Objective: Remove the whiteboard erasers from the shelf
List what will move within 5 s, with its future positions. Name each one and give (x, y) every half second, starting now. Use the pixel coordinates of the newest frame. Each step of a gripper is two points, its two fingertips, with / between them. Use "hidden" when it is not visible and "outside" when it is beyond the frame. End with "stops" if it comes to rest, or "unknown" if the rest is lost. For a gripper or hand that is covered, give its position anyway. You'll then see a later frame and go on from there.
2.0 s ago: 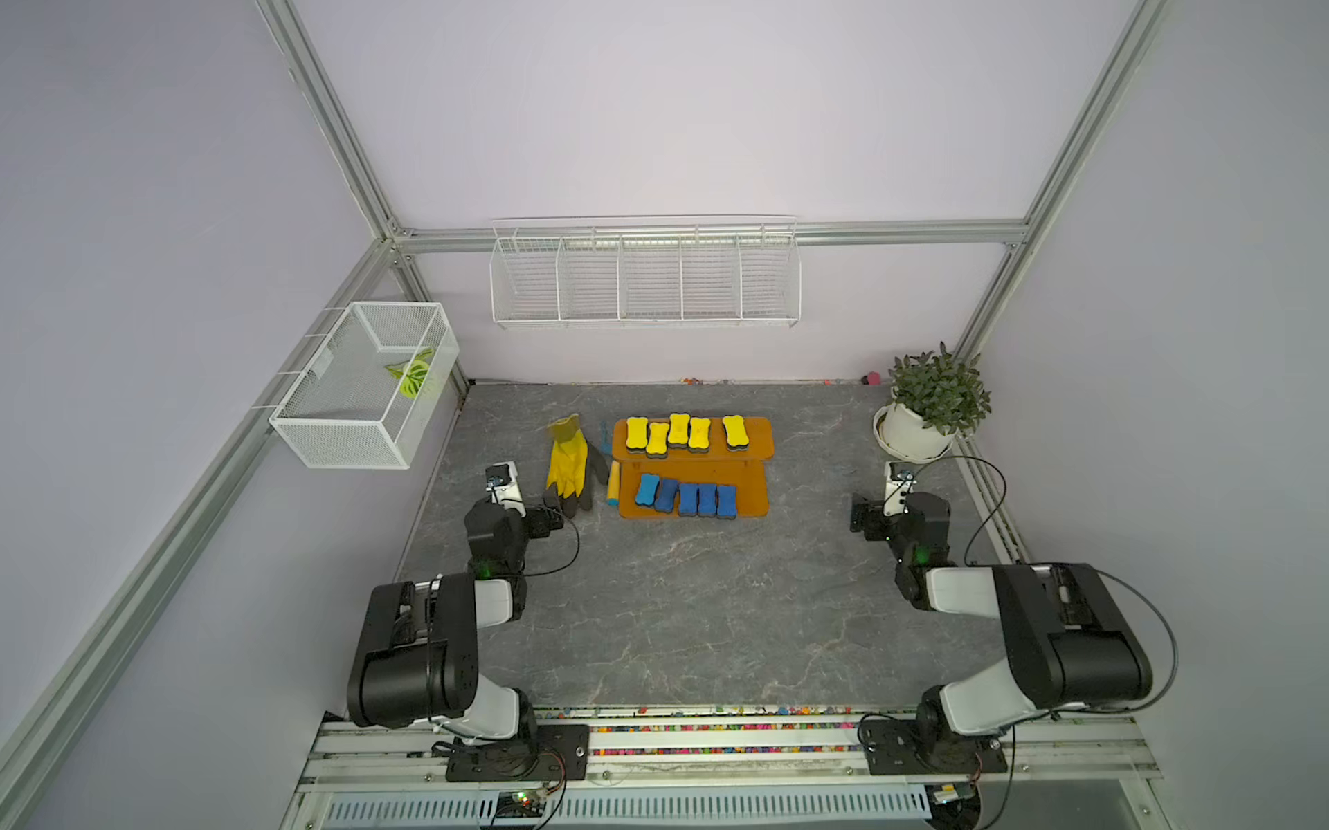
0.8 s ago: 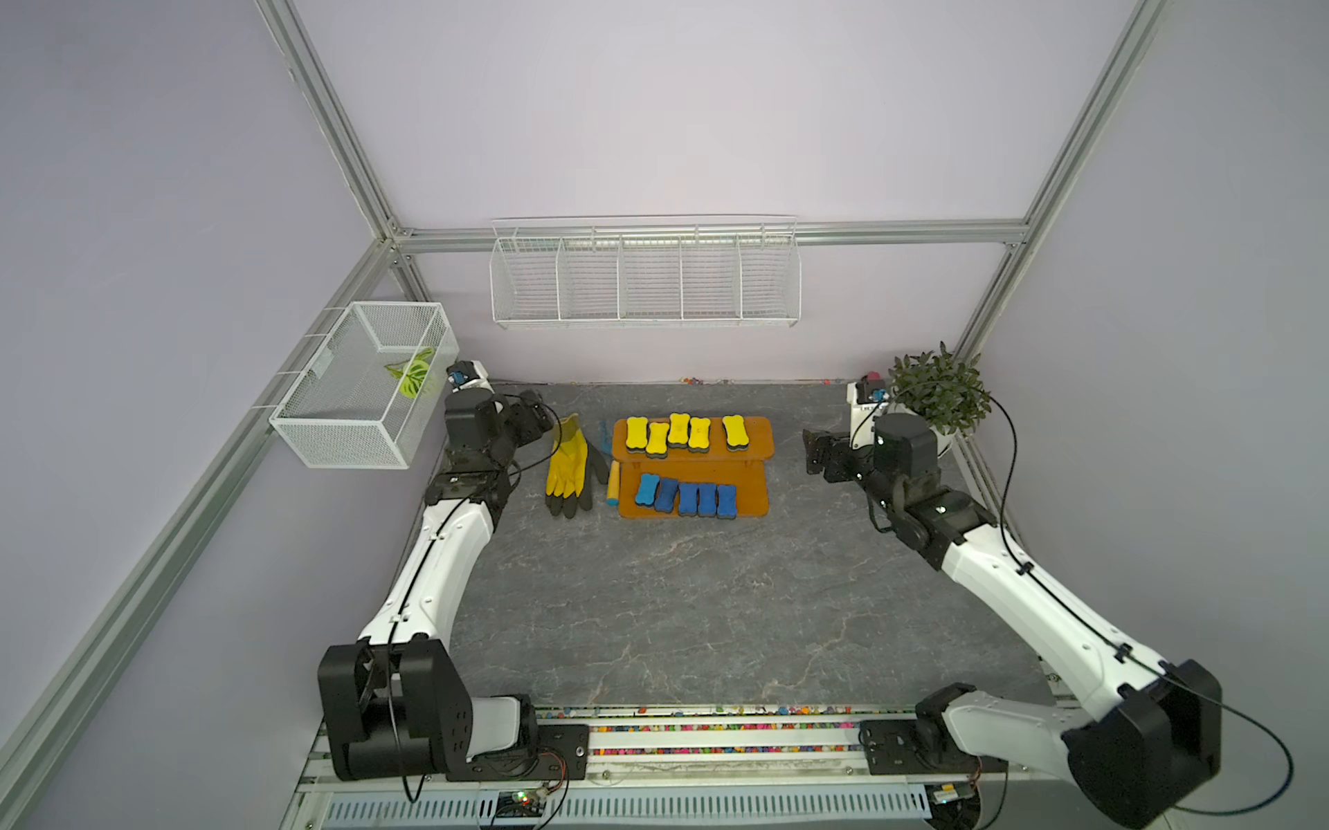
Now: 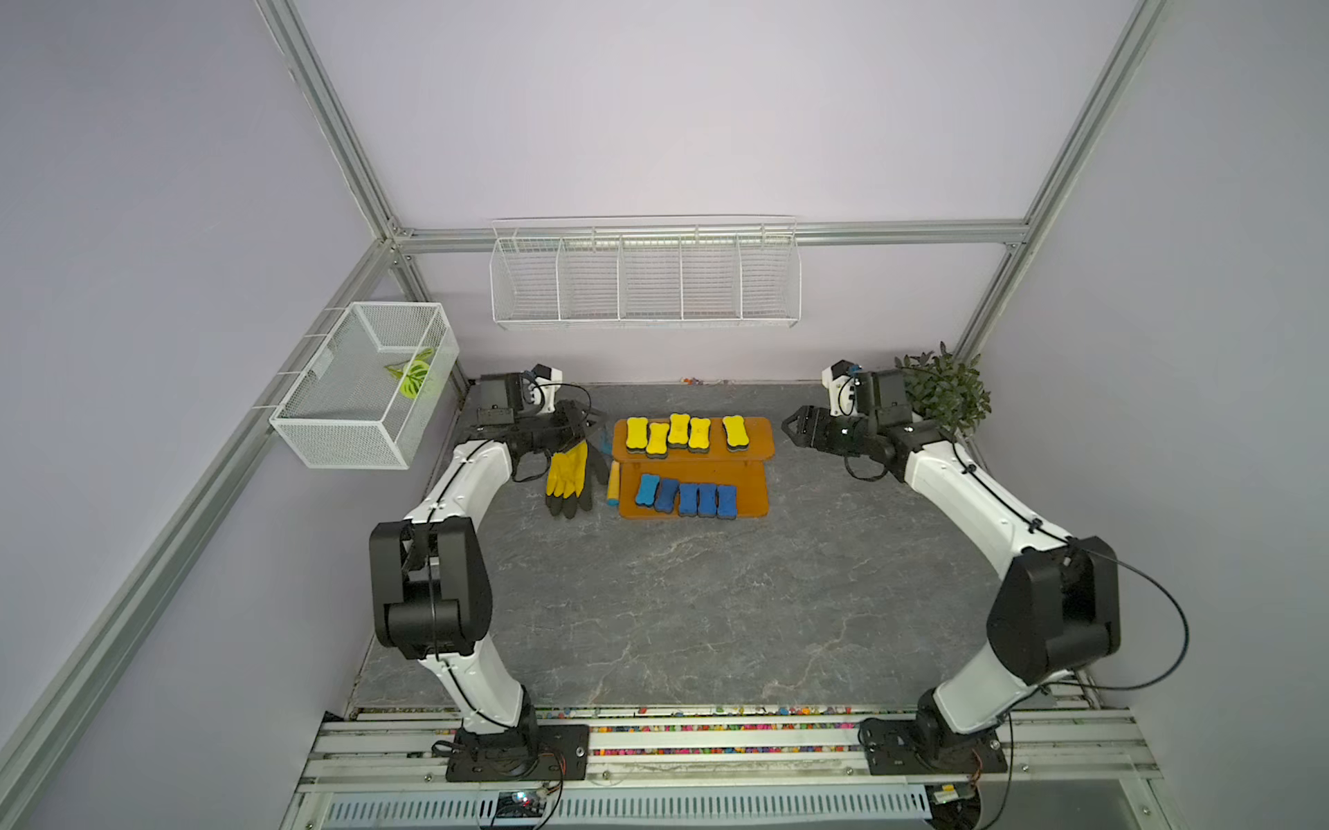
orange two-tier shelf: (691, 467) (691, 467) (691, 467) (691, 467) (692, 468) (694, 469) (708, 479) (718, 488) (728, 497) stops
yellow eraser: (735, 432) (735, 432) (735, 432) (735, 432) (736, 432) (737, 434) (752, 442) (764, 452) (774, 462) stops
yellow eraser: (700, 434) (700, 434) (700, 434) (700, 434) (700, 434) (700, 436) (714, 444) (727, 454) (737, 464) stops
yellow eraser: (679, 430) (679, 430) (679, 430) (679, 430) (679, 430) (679, 432) (694, 440) (706, 448) (716, 458) stops
yellow eraser: (658, 438) (658, 438) (658, 438) (658, 438) (658, 439) (658, 440) (673, 450) (683, 459) (693, 468) stops
yellow eraser: (635, 434) (635, 434) (635, 434) (635, 434) (636, 434) (638, 434) (650, 444) (662, 452) (670, 462) stops
light blue eraser: (646, 490) (646, 490) (646, 490) (646, 490) (647, 490) (648, 490) (660, 500) (671, 508) (678, 520) stops
blue eraser: (667, 494) (667, 494) (667, 494) (667, 494) (667, 495) (667, 496) (679, 506) (689, 515) (699, 524) stops
blue eraser: (687, 498) (687, 498) (687, 498) (687, 498) (688, 499) (689, 500) (702, 510) (712, 521) (722, 531) stops
blue eraser: (706, 500) (706, 500) (706, 500) (706, 500) (707, 500) (708, 500) (721, 513) (733, 521) (743, 531) stops
blue eraser: (727, 500) (727, 500) (727, 500) (727, 500) (727, 501) (727, 502) (741, 515) (754, 523) (764, 533) stops
left gripper: (588, 415)/(586, 436) (600, 434)/(598, 448) (606, 436)/(604, 448) (609, 437)/(607, 448) (614, 439)/(612, 447) (619, 440)/(617, 446) (631, 450)/(629, 456) (642, 459)/(640, 465) (651, 468)/(649, 475) (657, 472)/(655, 480) (649, 465)/(647, 481)
right gripper: (785, 421)/(789, 442) (775, 423)/(783, 438) (770, 421)/(777, 434) (762, 426)/(768, 438) (758, 431)/(763, 441) (758, 436)/(762, 442) (775, 446)/(777, 452) (787, 456)/(789, 463) (797, 464)/(799, 471) (799, 468)/(801, 476) (807, 466)/(812, 479)

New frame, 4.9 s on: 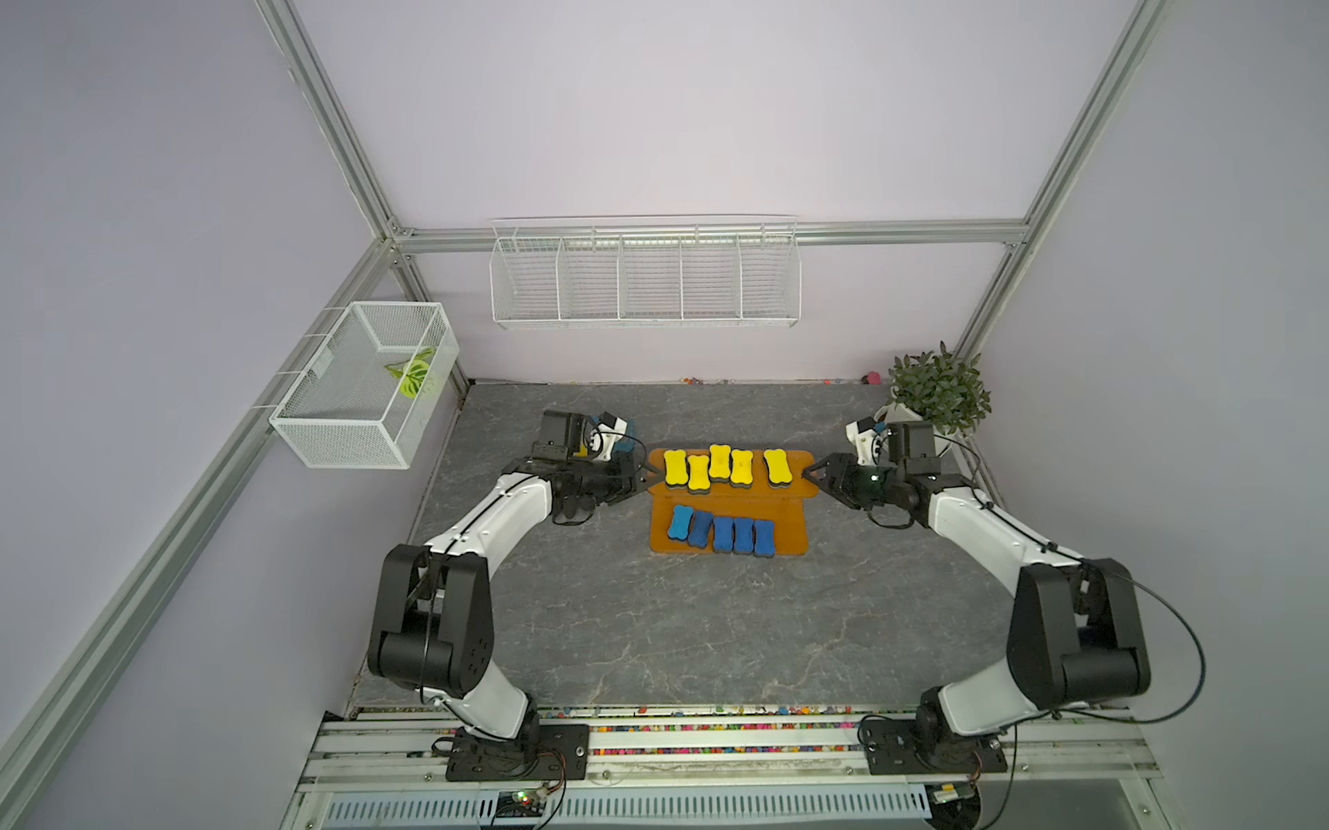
yellow eraser: (777, 467) (777, 467) hidden hidden hidden hidden hidden hidden hidden hidden (810, 664)
left gripper: (656, 471)/(654, 486) (621, 440)/(619, 463) (615, 450)/(613, 473) (613, 452)/(611, 475) (613, 455)/(611, 477) (614, 459)/(612, 481) (615, 463)/(613, 486) (617, 464)/(615, 487) stops
right gripper: (804, 469)/(808, 481) (820, 452)/(827, 471) (773, 452)/(775, 483) (773, 456)/(775, 483) (775, 478)/(777, 502) (779, 515)/(782, 540) (783, 552)/(787, 579) (793, 610)/(797, 639) (801, 649)/(805, 679) (798, 646)/(802, 680) (764, 601)/(770, 634)

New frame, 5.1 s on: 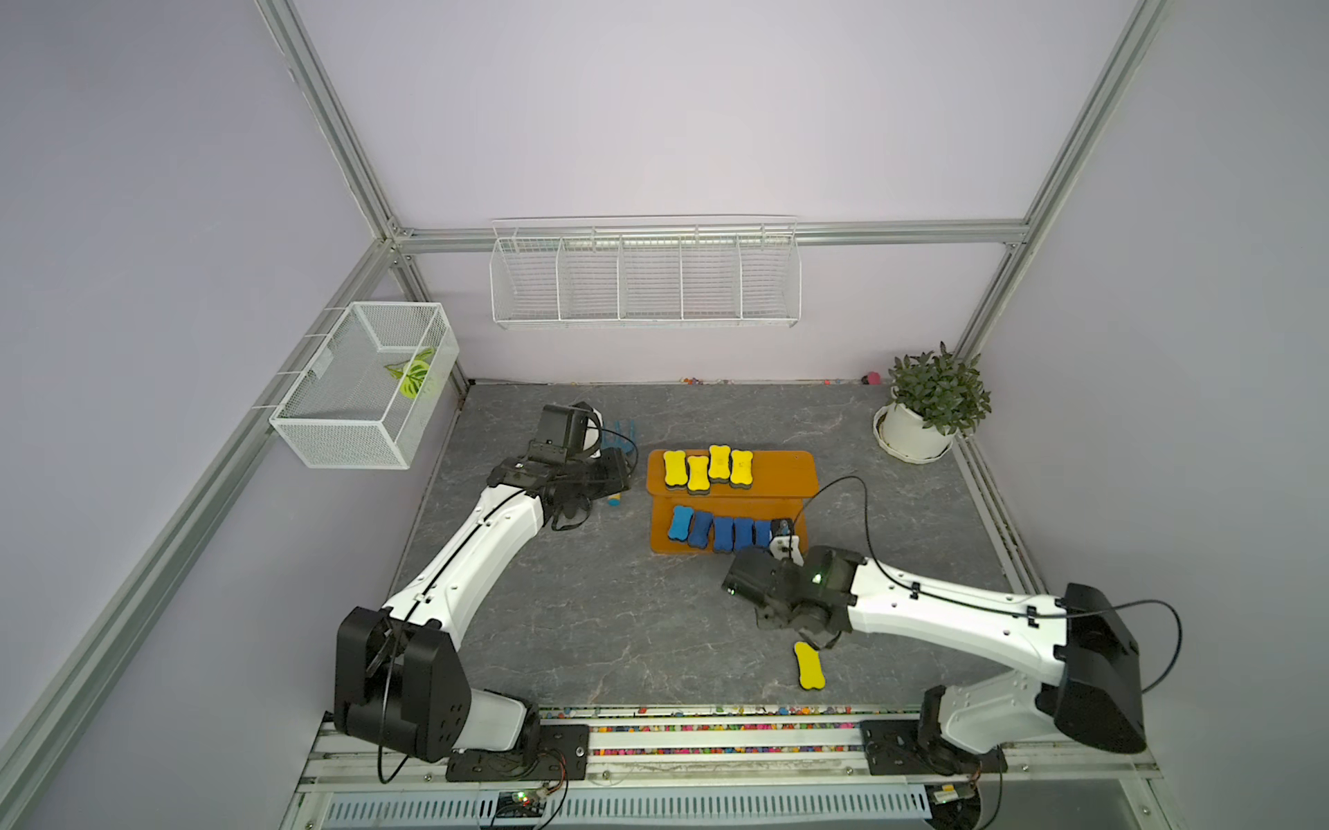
yellow eraser: (741, 467) (741, 467) (741, 467) (741, 467) (739, 467) (738, 465) (744, 467) (760, 500) (762, 616) (774, 657) (773, 666)
right gripper: (756, 589)/(762, 622) (765, 483)/(763, 510) (749, 447)/(751, 470) (743, 453)/(747, 473) (741, 456)/(745, 473) (742, 457)/(746, 471) (748, 461)/(752, 474) (766, 492)/(769, 507) (768, 606)/(772, 622) (778, 647)/(783, 663) (777, 658)/(781, 674)

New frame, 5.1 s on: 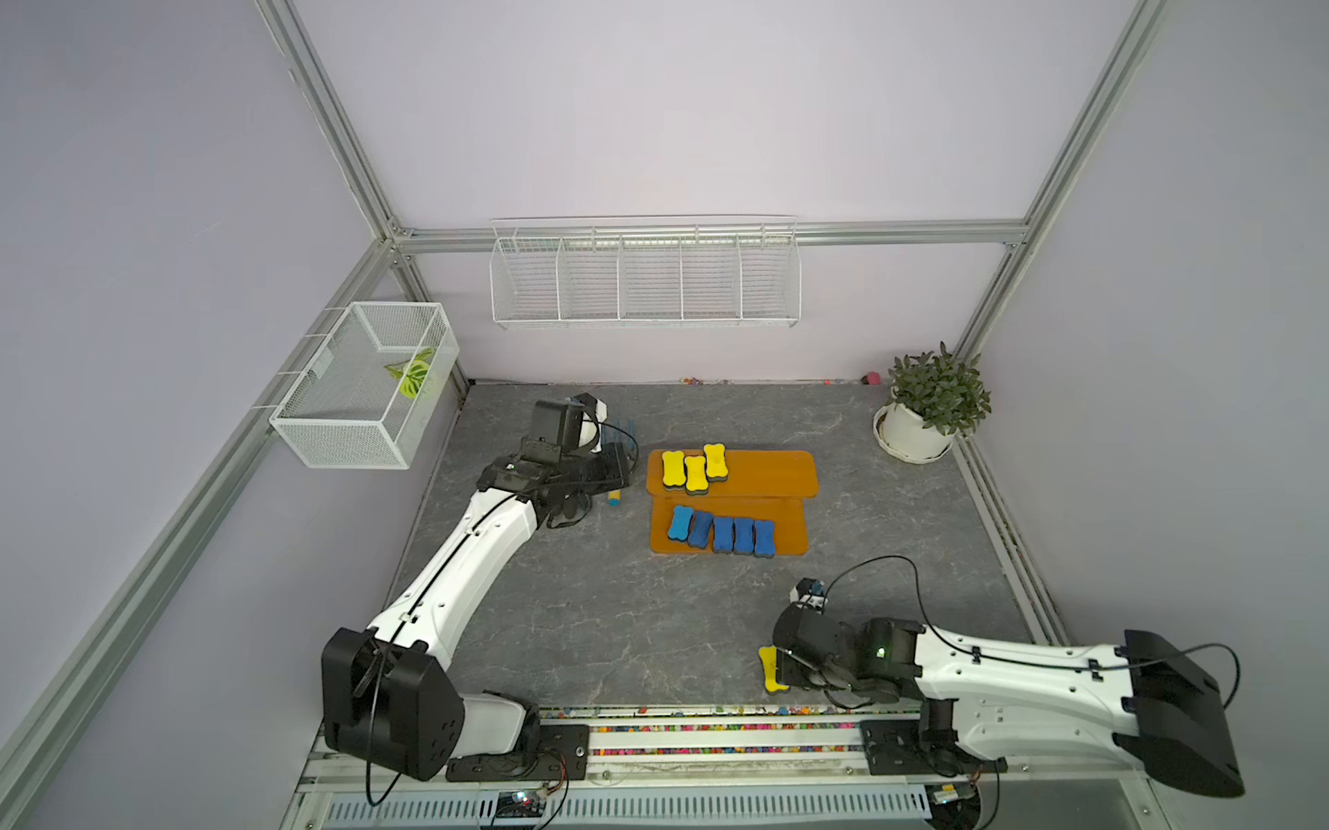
yellow eraser: (714, 461) (714, 461) (714, 461) (714, 461) (714, 461) (714, 461) (714, 461) (715, 461) (723, 462) (737, 514) (748, 584)
right gripper: (777, 660)/(781, 676) (782, 657)/(787, 676) (779, 637)/(785, 663) (755, 539)/(760, 564) (728, 446)/(733, 468) (718, 445)/(722, 465) (717, 451)/(721, 467) (719, 453)/(724, 467) (727, 456)/(732, 469) (742, 506)/(745, 520) (754, 575)/(756, 591)

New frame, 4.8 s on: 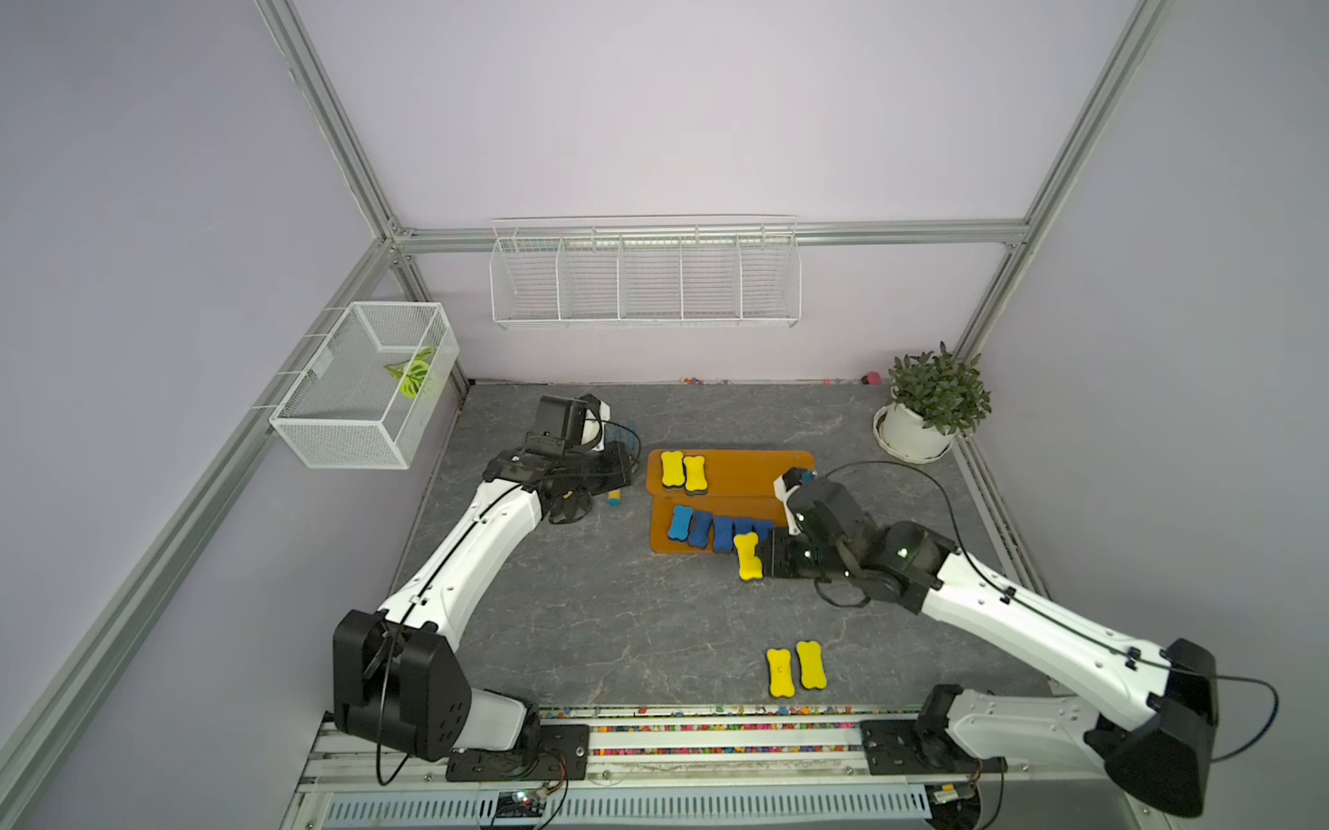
yellow eraser: (748, 556) (747, 634) (745, 656) (743, 673) stops
left gripper: (631, 454)/(629, 477) (635, 456)/(633, 479) (635, 456)/(633, 479) (635, 456)/(633, 479) (635, 456)/(633, 479) (644, 458)/(642, 483) (657, 453)/(655, 478) (668, 454)/(665, 477) stops
right gripper: (754, 548)/(756, 562) (754, 626)/(756, 643) (750, 648)/(753, 665) (749, 665)/(752, 681) (751, 661)/(757, 684) (746, 610)/(751, 638) (745, 550)/(750, 575) (751, 537)/(755, 561) (750, 534)/(756, 557) (753, 530)/(759, 551) (756, 526)/(764, 544)

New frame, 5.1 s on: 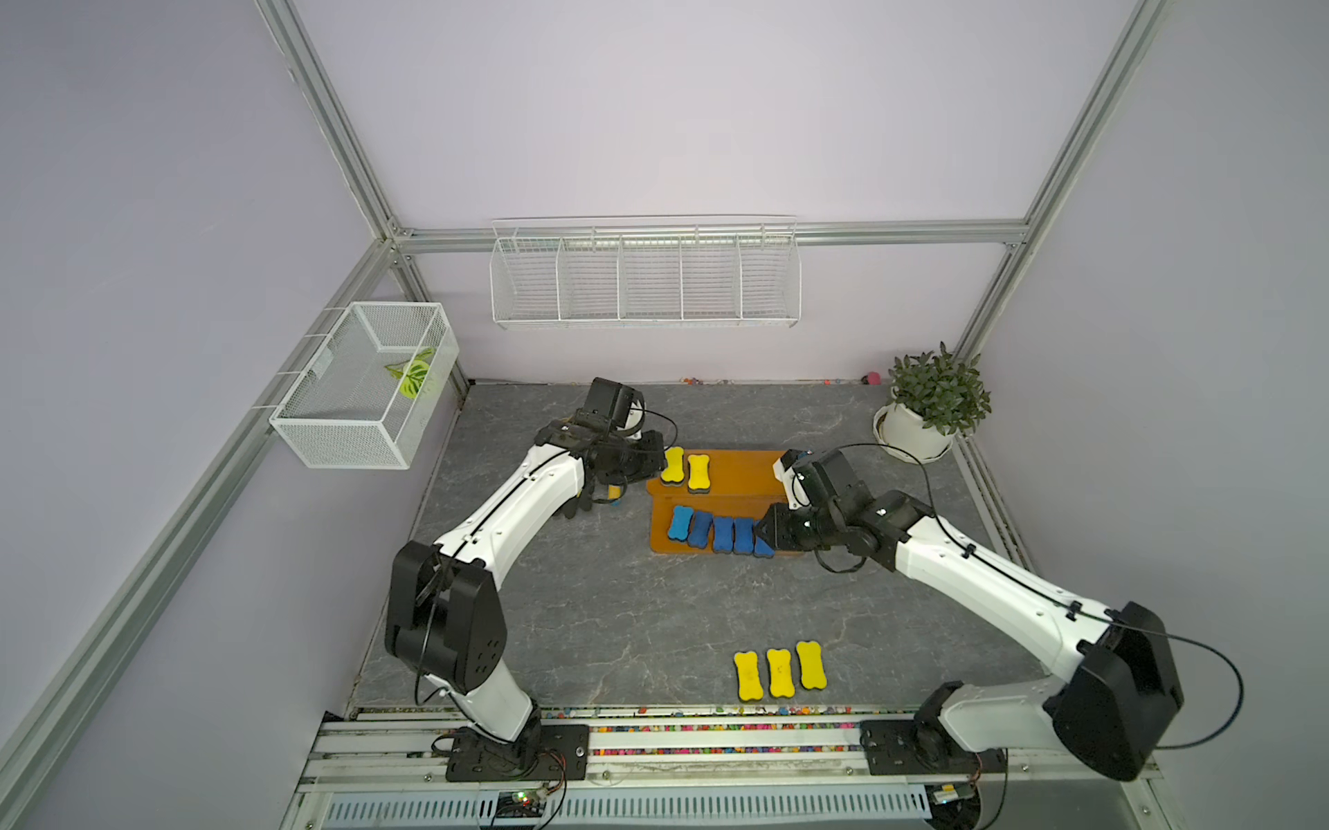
yellow eraser: (673, 465) (659, 521) (656, 593) (662, 644) (658, 667) stops
left gripper: (671, 456)/(667, 469) (656, 513)/(653, 527) (651, 584)/(650, 599) (655, 636)/(655, 653) (652, 659)/(652, 675) (650, 658)/(649, 676) (651, 633)/(644, 659) (657, 627)/(645, 655) (664, 635)/(651, 660) (672, 642)/(656, 666) (675, 643)/(658, 666)
right gripper: (756, 525)/(764, 544) (744, 519)/(754, 538) (735, 520)/(746, 538) (736, 517)/(746, 533) (729, 516)/(739, 533) (728, 513)/(738, 530) (720, 504)/(732, 520) stops

